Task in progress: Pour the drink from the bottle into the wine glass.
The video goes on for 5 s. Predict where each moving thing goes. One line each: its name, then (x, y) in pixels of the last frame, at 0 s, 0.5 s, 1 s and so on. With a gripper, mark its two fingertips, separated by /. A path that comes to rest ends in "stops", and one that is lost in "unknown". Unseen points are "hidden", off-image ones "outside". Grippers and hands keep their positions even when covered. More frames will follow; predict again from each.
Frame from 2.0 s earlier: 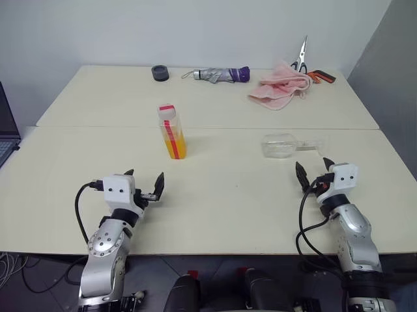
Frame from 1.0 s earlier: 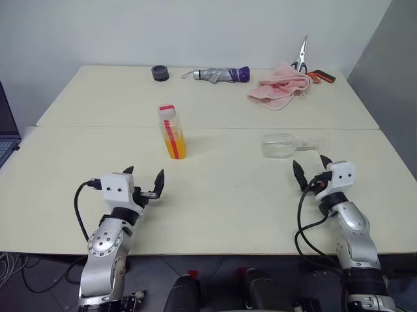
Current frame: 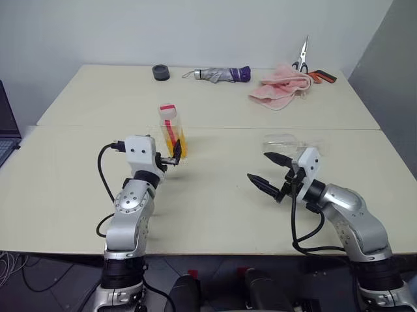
clear bottle of orange drink: (173, 134) (173, 134) (173, 134) (173, 134) (173, 134) (179, 135) (200, 143) (221, 151) (234, 158) (237, 161) (237, 161)
white bottle cap with red stripe: (167, 111) (167, 111) (167, 111) (167, 111) (168, 111) (175, 112) (199, 120) (222, 129) (236, 137) (239, 140) (240, 138)
left gripper: (149, 135)/(179, 139) (155, 130)/(186, 133) (158, 124)/(188, 126) (159, 118)/(190, 120) (161, 115)/(188, 117) (169, 117)/(188, 119) (195, 125)/(211, 131) (222, 132)/(235, 144) (237, 138)/(247, 155) (241, 141)/(250, 159) (242, 141)/(250, 160)
right gripper: (247, 174)/(263, 153) (241, 178)/(255, 154) (239, 176)/(252, 151) (237, 173)/(250, 148) (237, 171)/(250, 146) (237, 170)/(251, 145) (241, 165)/(256, 140) (244, 160)/(261, 135) (238, 153)/(257, 128) (225, 150)/(242, 127) (225, 140)/(234, 126)

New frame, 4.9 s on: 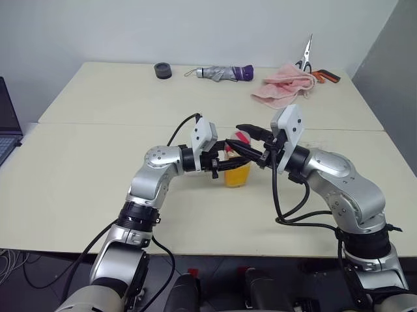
clear bottle of orange drink: (238, 161) (235, 158) (233, 155) (233, 154) (233, 155) (234, 156) (232, 154) (231, 152) stops
white bottle cap with red stripe: (240, 139) (237, 136) (234, 132) (234, 131) (235, 132) (236, 133) (235, 132) stops
left gripper: (242, 142)/(251, 160) (241, 139)/(248, 158) (238, 136)/(246, 153) (238, 136)/(245, 152) (238, 137)/(246, 154) (239, 138)/(247, 156) (237, 137)/(245, 154) stops
right gripper: (225, 140)/(236, 126) (226, 143)/(233, 124) (231, 145)/(247, 118) (218, 135)/(243, 116) (219, 135)/(239, 118) (224, 137)/(234, 122) (223, 134)/(239, 117) (219, 128)/(242, 112) (220, 127)/(235, 117) (221, 134)/(227, 118) (217, 138)/(233, 109)

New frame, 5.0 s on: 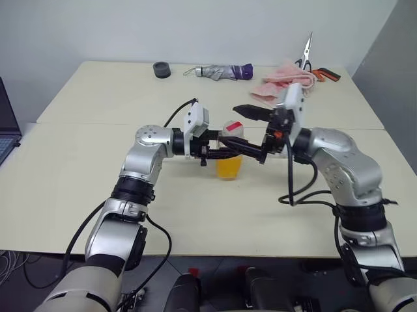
right gripper: (217, 138)/(233, 109) (216, 136)/(239, 108) (225, 132)/(248, 107) (238, 131)/(262, 107) (250, 130)/(275, 107) (239, 136)/(262, 111) (218, 135)/(241, 108) (216, 132)/(239, 106) (220, 132)/(244, 107) (222, 133)/(245, 109) (222, 135)/(244, 111)

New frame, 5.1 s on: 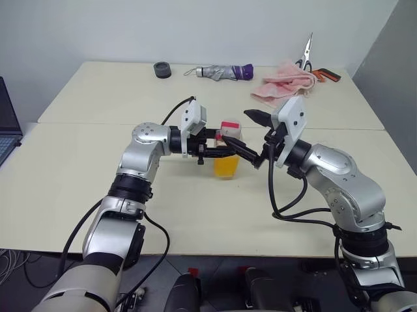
white bottle cap with red stripe: (231, 129) (231, 129) (231, 129) (230, 129) (230, 128) (230, 128) (229, 128) (229, 127) (232, 125) (243, 119) (297, 167)
right gripper: (222, 136)/(243, 112) (224, 132)/(247, 109) (225, 131)/(248, 109) (225, 136)/(247, 112) (225, 142)/(246, 116) (225, 147)/(244, 120) (222, 141)/(241, 116) (213, 134)/(231, 112) (218, 126)/(229, 114) (230, 120)/(242, 109) (285, 165)/(297, 160)

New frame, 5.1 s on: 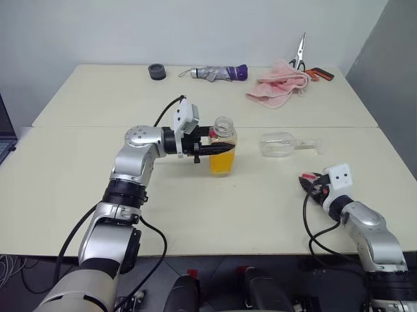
clear bottle of orange drink: (223, 147) (192, 138) (150, 128) (124, 128) stops
clear wine glass: (292, 146) (292, 146) (292, 146) (292, 146) (292, 146) (292, 146) (292, 146) (292, 146) (292, 146) (292, 146) (277, 141)
left gripper: (227, 130)/(235, 146) (192, 121)/(204, 134) (143, 111)/(161, 119) (114, 111)/(132, 115) (112, 112)/(133, 115) (104, 124)/(131, 127) (118, 144)/(147, 150) (175, 156)/(194, 175) (216, 166)/(222, 196) (220, 165)/(227, 194) (207, 161)/(218, 187)
right gripper: (298, 177)/(310, 173) (271, 171)/(290, 158) (231, 164)/(247, 140) (184, 164)/(199, 138) (184, 160)/(200, 135) (194, 169)/(210, 144) (224, 179)/(240, 153) (268, 169)/(283, 142) (304, 156)/(314, 128) (300, 155)/(309, 128) (290, 144)/(292, 134)

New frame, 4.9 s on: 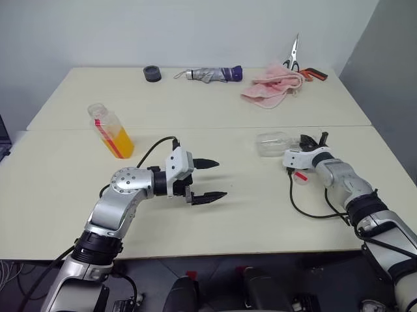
clear wine glass: (287, 144) (251, 133) (206, 128) (208, 132) (210, 133) stops
left gripper: (220, 164)/(227, 193) (176, 152)/(192, 173) (148, 144)/(170, 161) (145, 131)/(167, 151) (145, 126)/(167, 148) (144, 138)/(166, 156) (140, 158)/(163, 171) (103, 151)/(132, 156) (101, 134)/(131, 140) (102, 123)/(132, 128) (109, 118)/(129, 122)
right gripper: (299, 146)/(300, 135) (262, 141)/(265, 132) (206, 145)/(213, 141) (204, 148)/(213, 145) (205, 154)/(216, 147) (214, 165)/(228, 153) (228, 177)/(244, 160) (228, 193)/(239, 167) (224, 199)/(236, 171) (221, 200)/(232, 170) (219, 198)/(229, 169)

